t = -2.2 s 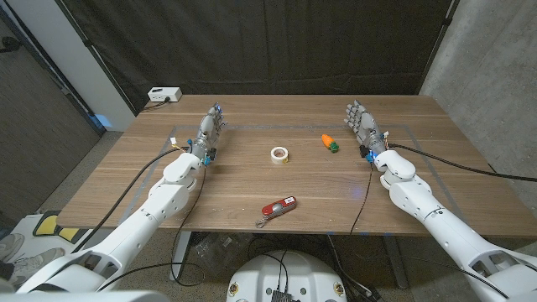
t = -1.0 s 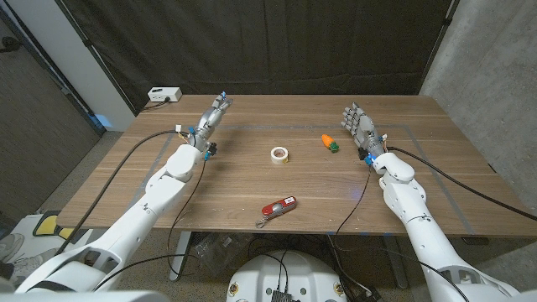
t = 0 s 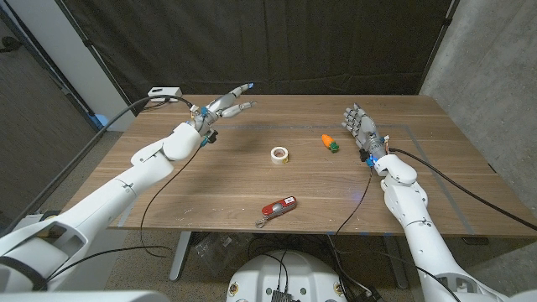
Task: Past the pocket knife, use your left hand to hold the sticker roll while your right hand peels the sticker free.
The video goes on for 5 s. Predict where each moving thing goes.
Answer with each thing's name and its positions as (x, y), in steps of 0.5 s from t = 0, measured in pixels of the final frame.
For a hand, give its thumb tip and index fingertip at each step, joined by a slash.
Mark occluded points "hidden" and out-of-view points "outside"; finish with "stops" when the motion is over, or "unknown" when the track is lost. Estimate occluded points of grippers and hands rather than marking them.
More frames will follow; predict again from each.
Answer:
left robot hand: (256, 103)/(252, 85) (261, 112)/(264, 92) (267, 120)/(277, 99) (265, 127)/(279, 109) (262, 132)/(279, 119) (260, 134)/(279, 127) (262, 138)/(279, 133) (262, 146)/(278, 140) (261, 150)/(277, 145) (260, 152)/(277, 149) (262, 154)/(278, 152)

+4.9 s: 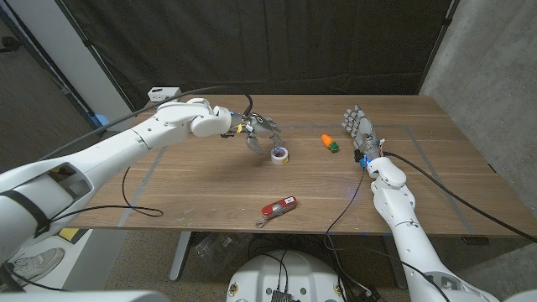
white sticker roll: (279, 155) (279, 155) (279, 155) (279, 155) (278, 156) (277, 156) (275, 156) (275, 156) (277, 149) (279, 144) (281, 134)
yellow smiley sticker: (285, 160) (285, 160) (285, 160) (285, 160) (284, 160) (282, 161) (280, 161) (280, 161) (284, 150) (285, 143) (288, 131)
left robot hand: (262, 154)/(278, 152) (263, 155)/(278, 153) (265, 156)/(276, 154) (265, 157)/(275, 154) (267, 158)/(275, 155) (267, 159)/(273, 156) (268, 159)/(272, 156) (268, 159)/(272, 156) (271, 152)/(275, 148) (273, 147)/(277, 142) (275, 139)/(279, 132)

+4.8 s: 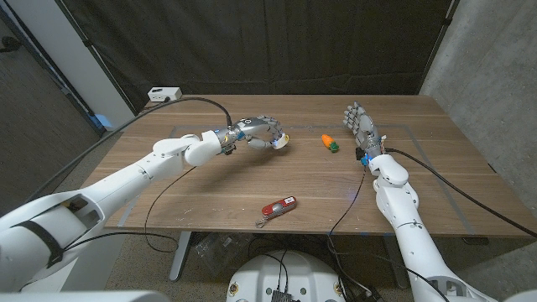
white sticker roll: (280, 140) (283, 125) (284, 115) (286, 108) (289, 108) (293, 108) (296, 109) (297, 111) (300, 111) stops
yellow smiley sticker: (287, 138) (289, 121) (288, 109) (289, 103) (294, 103) (298, 104) (300, 105) (303, 107) (305, 107) stops
left robot hand: (274, 144)/(278, 138) (277, 131)/(280, 123) (279, 122)/(281, 113) (282, 117)/(282, 108) (286, 117)/(285, 108) (289, 117)/(288, 108) (291, 118)/(291, 109) (293, 120)/(293, 111) (296, 120)/(296, 111) (297, 119)/(298, 111) (299, 120)/(300, 110)
right robot hand: (344, 122)/(355, 102) (345, 119)/(349, 103) (346, 117)/(349, 103) (346, 115)/(348, 102) (344, 113)/(346, 99) (342, 112)/(343, 97) (340, 114)/(339, 97) (337, 114)/(336, 97) (332, 111)/(331, 94) (327, 109)/(326, 93) (323, 109)/(321, 95)

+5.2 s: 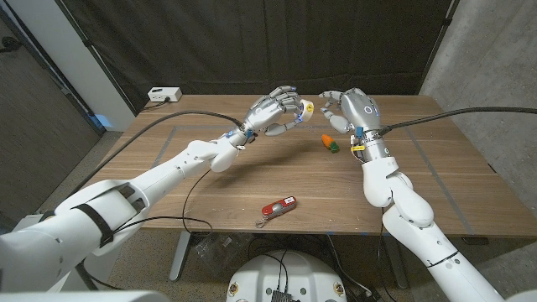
right robot hand: (321, 109)/(320, 96) (319, 109)/(317, 97) (319, 110)/(316, 99) (320, 111)/(316, 102) (317, 110)/(315, 105) (314, 112)/(313, 103) (312, 113)/(310, 101) (311, 111)/(309, 102) (311, 108)/(311, 102) stops

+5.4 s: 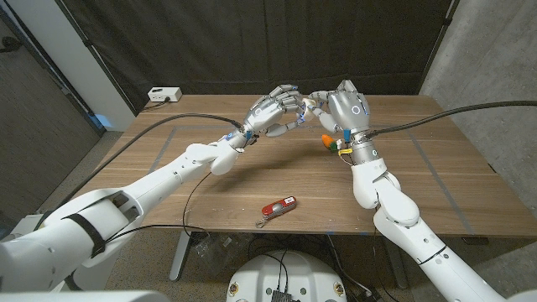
right robot hand: (308, 105)/(310, 96) (318, 106)/(316, 94) (327, 107)/(322, 91) (325, 111)/(322, 95) (324, 113)/(322, 98) (322, 113)/(321, 100) (321, 113)/(320, 102) (318, 111)/(315, 107) (316, 110)/(315, 105) (314, 110)/(314, 102) (313, 107)/(315, 99)

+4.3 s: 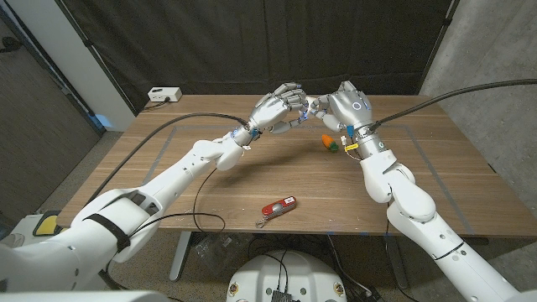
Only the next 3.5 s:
white sticker roll: (309, 107) (309, 107) (309, 106) (308, 105) (305, 101) (302, 98) (297, 96) (290, 96)
left robot hand: (305, 117)/(305, 107) (305, 117)/(305, 107) (305, 117)/(306, 106) (305, 116)/(306, 105) (303, 112)/(302, 101) (300, 108)/(298, 97) (296, 106)/(293, 95) (289, 106)/(286, 96)
right robot hand: (315, 111)/(314, 103) (313, 108)/(314, 100) (313, 107)/(314, 100) (314, 106)/(313, 101) (315, 105)/(315, 100) (316, 104)/(318, 99) stops

